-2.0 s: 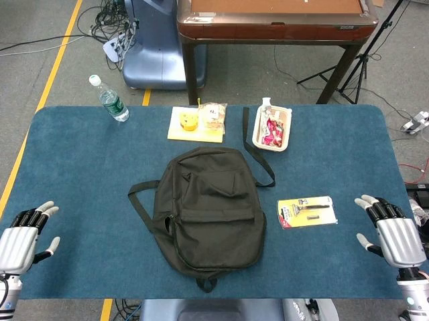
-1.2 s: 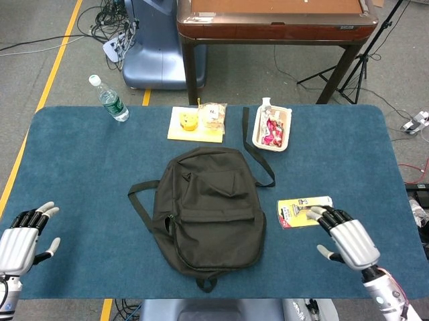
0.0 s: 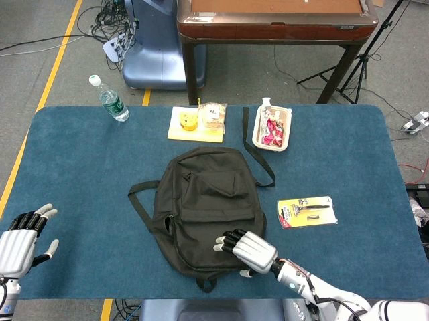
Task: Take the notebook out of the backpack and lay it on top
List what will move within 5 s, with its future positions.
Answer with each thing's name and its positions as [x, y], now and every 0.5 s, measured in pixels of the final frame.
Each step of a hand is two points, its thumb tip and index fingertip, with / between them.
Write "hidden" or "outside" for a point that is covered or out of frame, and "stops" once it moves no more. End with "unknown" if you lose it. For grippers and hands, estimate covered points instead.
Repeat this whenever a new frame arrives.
left robot hand: [57, 241]/[56, 211] [54, 241]/[53, 211] [54, 241]/[54, 211] [55, 242]/[55, 212] [58, 237]/[60, 207] [78, 226]/[84, 203] [120, 234]/[129, 218] [151, 243]/[163, 233] [164, 247]/[180, 236] [169, 242]/[193, 226] [177, 241]/[204, 225]
right robot hand: [241, 272]/[214, 248] [237, 264]/[212, 236] [241, 254]/[217, 223] [241, 251]/[218, 223] [229, 239]/[221, 225] [230, 204]/[225, 189] [231, 185]/[226, 171] [231, 176]/[226, 161] [232, 175]/[226, 159] stops

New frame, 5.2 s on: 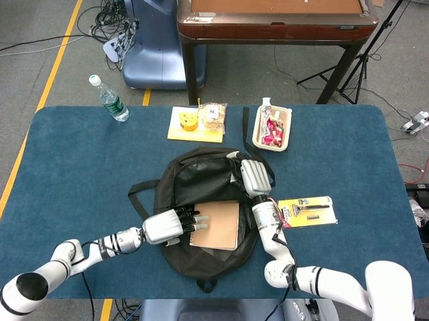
tan spiral notebook: [215, 224] [215, 224] [218, 222] [220, 221] [220, 221] [217, 222] [204, 228] [181, 217] [156, 198] [146, 182] [152, 173]
left robot hand: [180, 241]/[207, 226] [188, 242]/[215, 226] [193, 241]/[218, 225] [197, 238]/[219, 221] [199, 236]/[216, 221] [200, 237]/[209, 226] [192, 234]/[198, 226] [166, 215]/[171, 205] [138, 191]/[142, 178] [133, 174]/[136, 162] [147, 168]/[150, 153]
right robot hand: [233, 174]/[227, 156] [232, 173]/[227, 156] [233, 172]/[229, 154] [236, 171]/[232, 153] [238, 170]/[234, 153] [240, 169]/[237, 152] [244, 170]/[241, 153] [239, 193]/[233, 172] [235, 221]/[224, 193] [254, 228]/[243, 184] [282, 212]/[283, 163]

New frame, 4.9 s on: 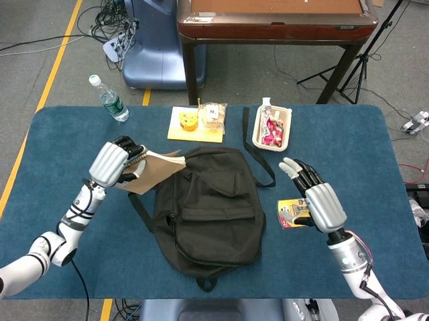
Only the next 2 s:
tan spiral notebook: [149, 171] [169, 187] [172, 211] stops
left robot hand: [143, 163]/[146, 150] [167, 197]/[177, 169] [159, 209]/[168, 177] [100, 193]/[101, 162] [59, 219]/[54, 191]
right robot hand: [280, 213]/[280, 165] [296, 201]/[304, 152] [309, 199]/[320, 149] [318, 206]/[320, 169] [337, 216]/[338, 179]

